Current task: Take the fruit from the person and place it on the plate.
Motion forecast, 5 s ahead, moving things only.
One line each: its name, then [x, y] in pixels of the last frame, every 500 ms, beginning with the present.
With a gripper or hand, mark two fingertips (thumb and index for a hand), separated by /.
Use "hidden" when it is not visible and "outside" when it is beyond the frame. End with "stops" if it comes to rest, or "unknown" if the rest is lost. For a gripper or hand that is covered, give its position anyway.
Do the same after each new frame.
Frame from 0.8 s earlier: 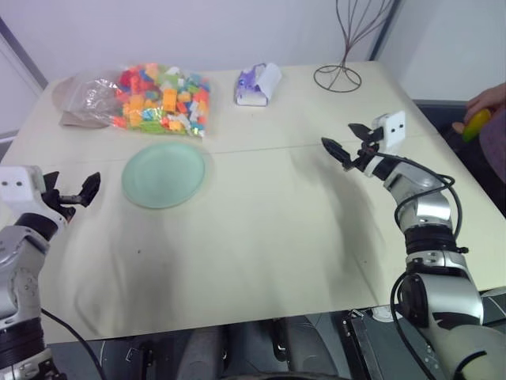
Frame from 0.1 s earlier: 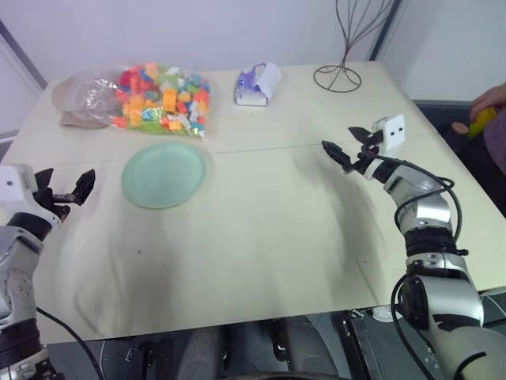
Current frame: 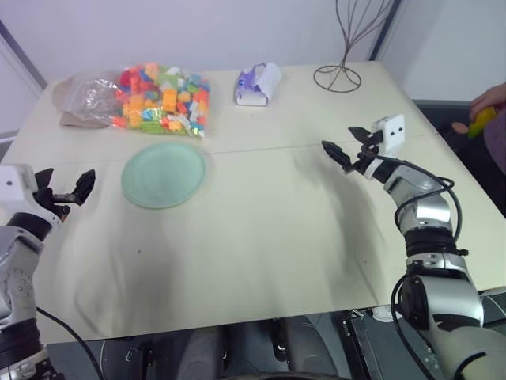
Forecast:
yellow-green mango: [482, 123] [481, 123] [345, 34] [310, 51] [275, 68] [259, 82] [265, 87] [233, 121] [184, 142] [166, 139] [168, 166]
left gripper: [93, 169]/[54, 168] [93, 169]/[54, 168] [92, 167]/[52, 165] [107, 158]/[72, 148] [121, 148]/[92, 131] [130, 144]/[104, 123] [131, 147]/[103, 127] [120, 171]/[90, 154] [102, 193]/[66, 181] [95, 197]/[56, 188] [95, 194]/[56, 185]
right gripper: [322, 141]/[348, 127] [321, 142]/[347, 129] [321, 142]/[347, 129] [298, 128]/[325, 117] [275, 114]/[303, 106] [251, 99]/[278, 93] [238, 92]/[264, 87] [209, 133]/[228, 121] [166, 161]/[180, 144] [147, 156]/[164, 140] [144, 158]/[163, 139]
person's hand: [471, 120]/[470, 105] [472, 120]/[470, 106] [364, 29]/[332, 21] [329, 44]/[298, 39] [294, 59]/[265, 57] [278, 71]/[251, 72] [284, 73]/[261, 78] [376, 94]/[358, 96] outside outside outside

